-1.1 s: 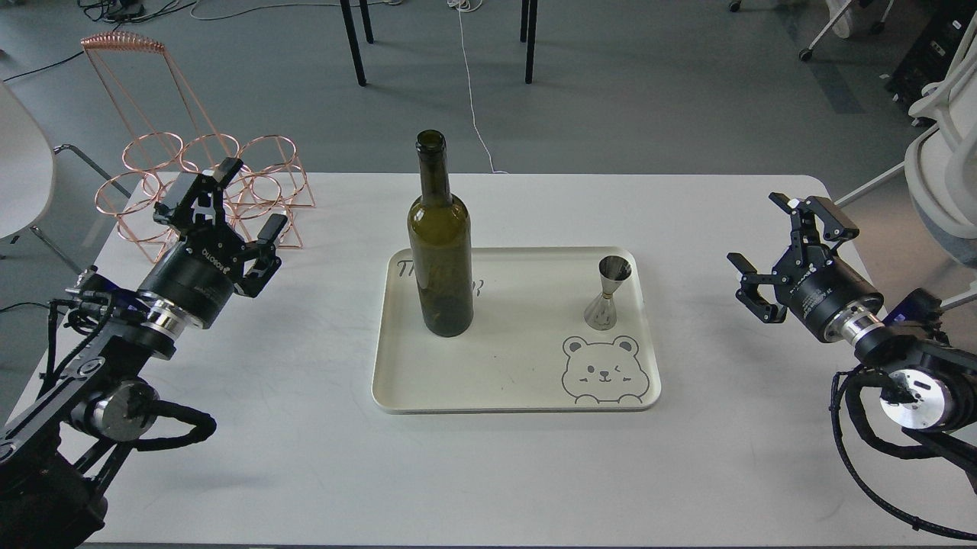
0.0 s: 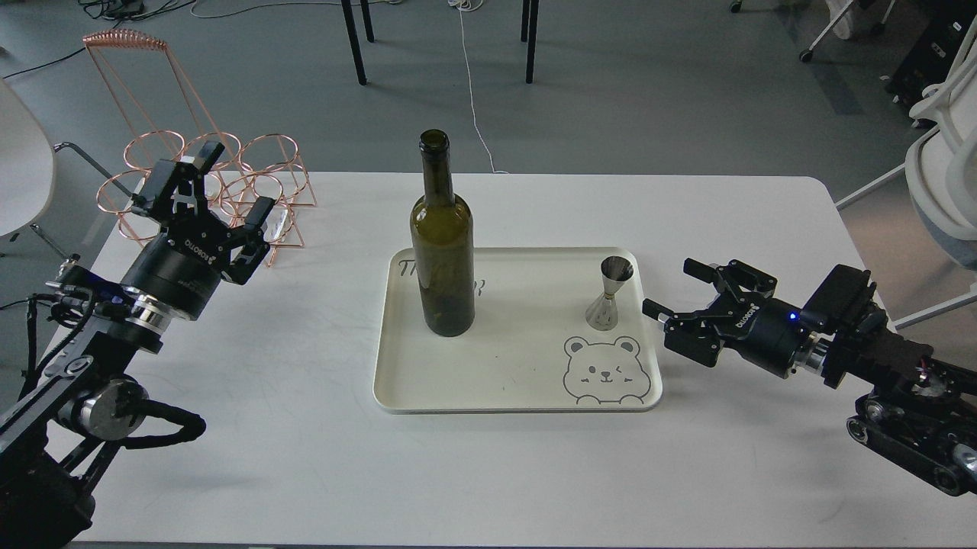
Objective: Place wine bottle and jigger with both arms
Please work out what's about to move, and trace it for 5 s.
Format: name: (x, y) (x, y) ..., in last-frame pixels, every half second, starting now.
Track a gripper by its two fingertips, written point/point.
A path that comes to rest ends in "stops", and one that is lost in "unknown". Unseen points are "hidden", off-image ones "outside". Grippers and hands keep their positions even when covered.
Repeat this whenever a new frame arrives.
steel jigger: (608, 293) (608, 293) (627, 273) (703, 243) (772, 267) (757, 278) stops
robot's left gripper: (214, 144)/(266, 194) (219, 146)/(270, 196) (218, 145)/(270, 195) (217, 141)/(268, 191) (219, 139)/(270, 189) (220, 135)/(273, 186) (220, 134)/(272, 185) (218, 111)/(262, 163) (353, 178)/(319, 165) (445, 193)/(404, 152) (481, 177)/(469, 164)
robot's right gripper: (645, 306)/(682, 270) (585, 295)/(612, 271) (579, 266)/(583, 262) (703, 207)/(710, 204) (753, 245)/(762, 242) (732, 256)/(762, 248) (753, 276)/(801, 262) (858, 192)/(872, 232) (812, 141)/(766, 200) stops

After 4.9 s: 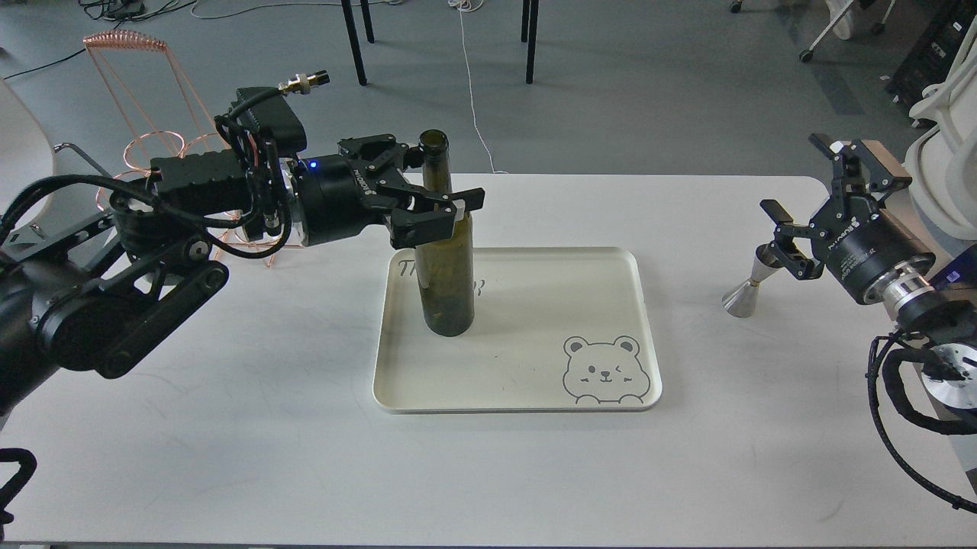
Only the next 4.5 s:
dark green wine bottle: (441, 244) (453, 249) (374, 184) (268, 118) (226, 105) (231, 130) (236, 155) (239, 168) stops
robot's left gripper: (484, 183)/(460, 159) (479, 153)/(476, 150) outside outside outside (220, 7)/(210, 2) (227, 42)/(213, 37) (240, 77)/(212, 69) (248, 90)/(191, 73) (223, 110)/(184, 120)
robot's right gripper: (816, 137)/(768, 197) (817, 140)/(769, 200) (813, 142)/(766, 202) (801, 146)/(755, 205) (797, 147)/(752, 205) (798, 147)/(753, 206) (798, 147)/(752, 206) (800, 151)/(754, 209) (801, 150)/(755, 208) (800, 139)/(751, 199)

